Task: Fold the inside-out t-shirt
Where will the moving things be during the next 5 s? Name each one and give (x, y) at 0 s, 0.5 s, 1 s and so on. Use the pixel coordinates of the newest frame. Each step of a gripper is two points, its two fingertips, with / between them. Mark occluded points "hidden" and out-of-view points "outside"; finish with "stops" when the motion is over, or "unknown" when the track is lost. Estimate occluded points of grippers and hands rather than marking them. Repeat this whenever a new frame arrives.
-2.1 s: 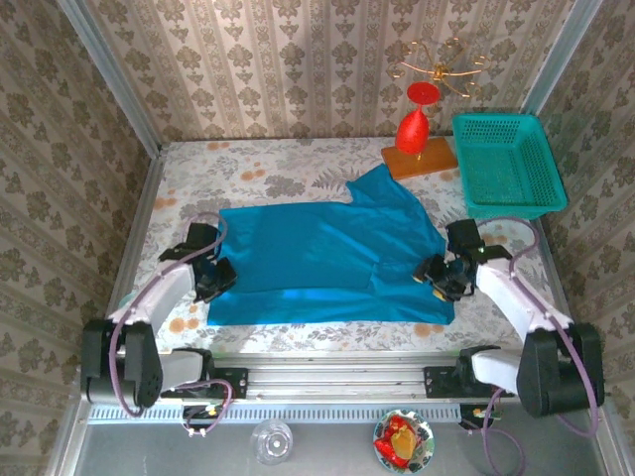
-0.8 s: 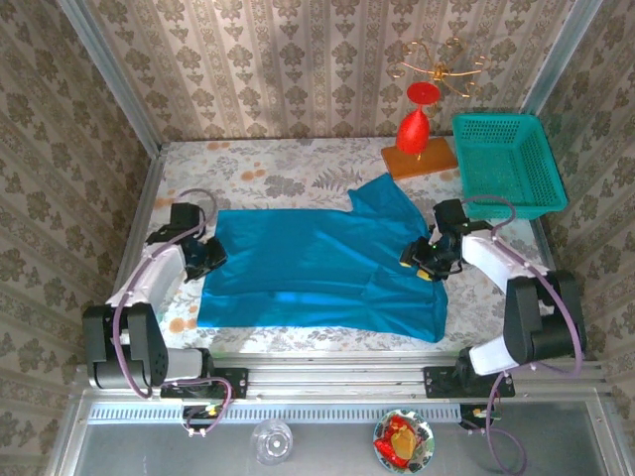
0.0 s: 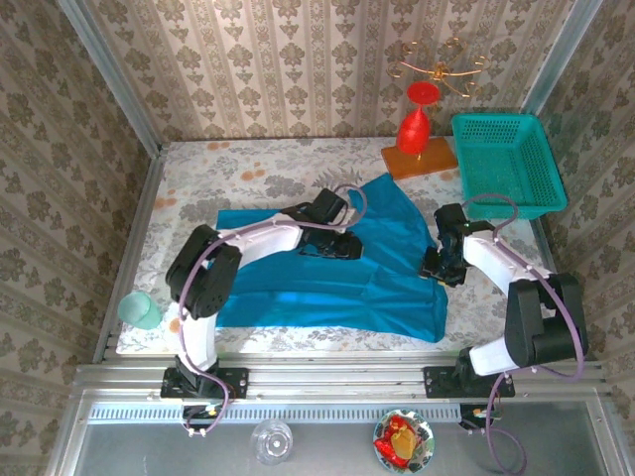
robot's left gripper: (352, 255)/(359, 255) (371, 270)/(376, 270) (376, 268)/(376, 268) (372, 263)/(377, 263) (375, 273)/(376, 273) (371, 263)/(371, 263) (352, 260)/(359, 262) (261, 227)/(272, 226) (219, 217)/(229, 216) (215, 212)/(225, 212) (222, 213)/(226, 213)
robot's right gripper: (424, 276)/(439, 281) (423, 284)/(434, 287) (428, 280)/(428, 281) (425, 275)/(426, 276) (425, 275)/(426, 276) (425, 272)/(426, 272) (421, 251)/(434, 255) (397, 207)/(409, 207) (395, 203)/(407, 203) (397, 202)/(409, 201) (397, 193)/(409, 190)

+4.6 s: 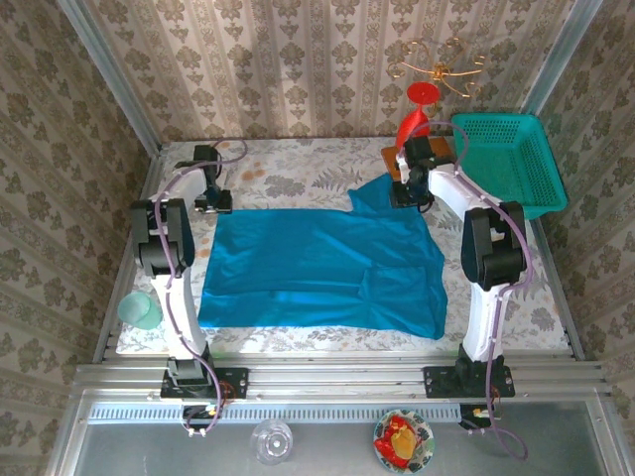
blue t-shirt: (328, 264) (328, 264) (328, 264) (328, 264) (327, 267) (325, 272) (325, 284) stops
robot's left gripper: (215, 212)/(225, 212) (224, 213)/(226, 213) (225, 213)/(226, 213) (225, 215)/(225, 215) (217, 210)/(218, 210) (208, 221)/(209, 221) (204, 244)/(205, 243) (201, 266)/(204, 264) (204, 253)/(211, 249) (229, 270)/(235, 268) (227, 276)/(234, 273)
robot's right gripper: (397, 203)/(409, 201) (396, 194)/(408, 190) (396, 199)/(406, 195) (402, 199)/(402, 199) (406, 203)/(406, 203) (419, 212)/(419, 212) (429, 249)/(430, 249) (426, 276)/(431, 277) (410, 266)/(423, 268) (376, 250)/(392, 250) (369, 248)/(381, 247)

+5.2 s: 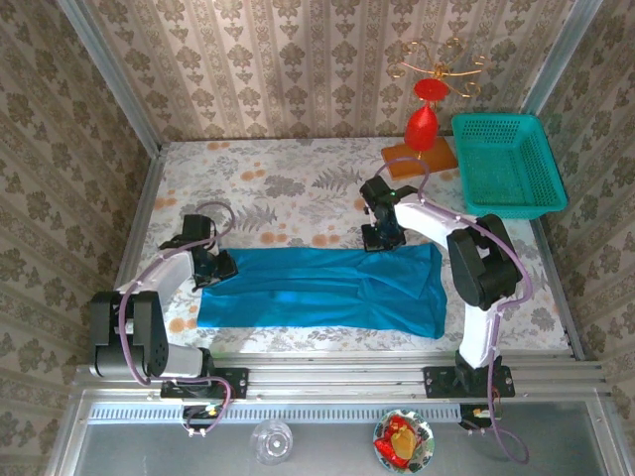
robot's left gripper: (226, 275)/(233, 272) (230, 264)/(238, 261) (237, 267)/(245, 265) (228, 276)/(235, 273) (213, 268)/(220, 264) (227, 249)/(234, 246) (325, 274)/(334, 276) (377, 299)/(383, 309) (391, 311)/(394, 323) (381, 306)/(383, 315) (379, 304)/(379, 305)
robot's right gripper: (376, 250)/(376, 250) (378, 280)/(379, 280) (383, 300)/(384, 300) (390, 303)/(391, 302) (390, 306)/(393, 305) (404, 286)/(420, 287) (427, 290)/(441, 298) (424, 284)/(430, 289) (427, 286)/(428, 286) (425, 286)/(433, 294) (425, 290)/(435, 299)

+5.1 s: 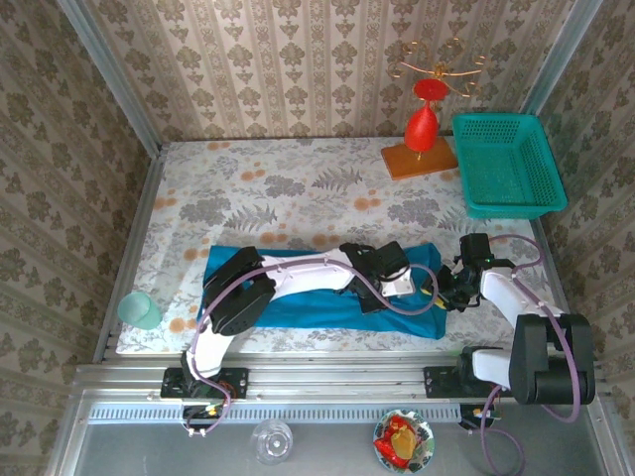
robot's left gripper: (378, 302)/(378, 303) (378, 299)/(379, 300) (378, 295)/(378, 295) (376, 296)/(376, 297) (376, 294)/(377, 294) (375, 296)/(376, 296) (374, 300)/(374, 301) (375, 304)/(375, 304) (374, 308)/(374, 309) (356, 272)/(360, 279) (259, 254)/(263, 254)
robot's right gripper: (425, 290)/(434, 299) (420, 286)/(430, 297) (417, 283)/(429, 296) (423, 287)/(424, 288) (422, 290)/(429, 298) (425, 294)/(426, 295) (429, 300)/(430, 301) (430, 315)/(430, 315) (429, 314)/(430, 315) (429, 301)/(436, 310) (428, 264)/(436, 269)

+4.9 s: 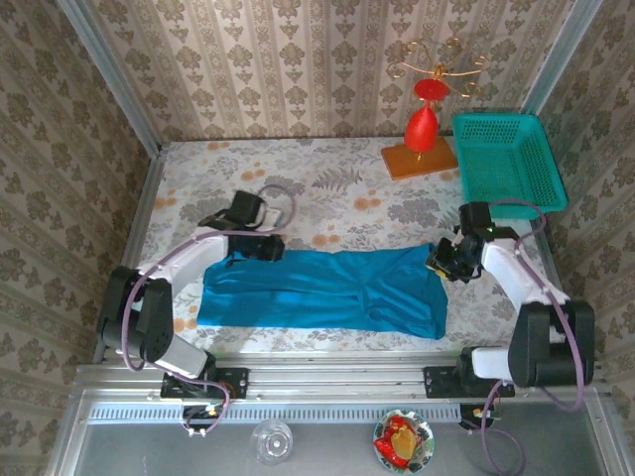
blue t-shirt: (324, 290) (324, 290) (325, 289) (329, 285) (334, 280) stops
robot's left gripper: (278, 251)/(283, 252) (232, 270)/(235, 269) (230, 271)/(232, 270) (221, 266)/(225, 264) (227, 278)/(231, 276) (224, 265)/(227, 263) (225, 280)/(226, 280) stops
robot's right gripper: (429, 266)/(437, 271) (428, 269)/(429, 269) (438, 266)/(438, 267) (405, 265)/(416, 270) (406, 272)/(416, 279) (416, 257)/(425, 266) (429, 261)/(448, 269) (426, 271)/(453, 278) (426, 272)/(443, 275) (427, 273)/(440, 276) (429, 279)/(438, 281)

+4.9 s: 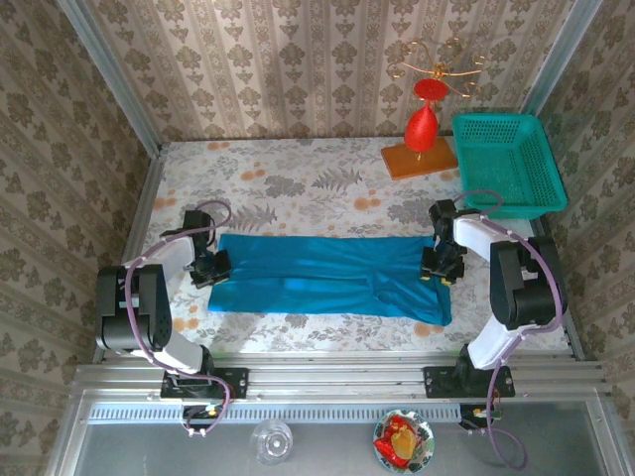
blue t-shirt: (332, 277) (350, 277) (371, 275) (346, 275) (329, 275) (321, 275) stops
robot's left gripper: (223, 278)/(223, 278) (228, 271)/(230, 270) (255, 273)/(256, 273) (261, 274)/(262, 274) (262, 275)/(263, 275) (262, 274)/(263, 274) (271, 264)/(278, 262) (263, 269)/(273, 267) (298, 248)/(310, 253) (302, 254)/(310, 262) (272, 233)/(275, 234)
robot's right gripper: (428, 279)/(441, 282) (451, 278)/(451, 278) (455, 262)/(456, 262) (380, 268)/(381, 268) (327, 262)/(328, 262) (296, 260)/(297, 261) (289, 262)/(291, 263) (279, 246)/(294, 248) (348, 247)/(363, 252) (369, 253)/(384, 259) (369, 257)/(384, 263)

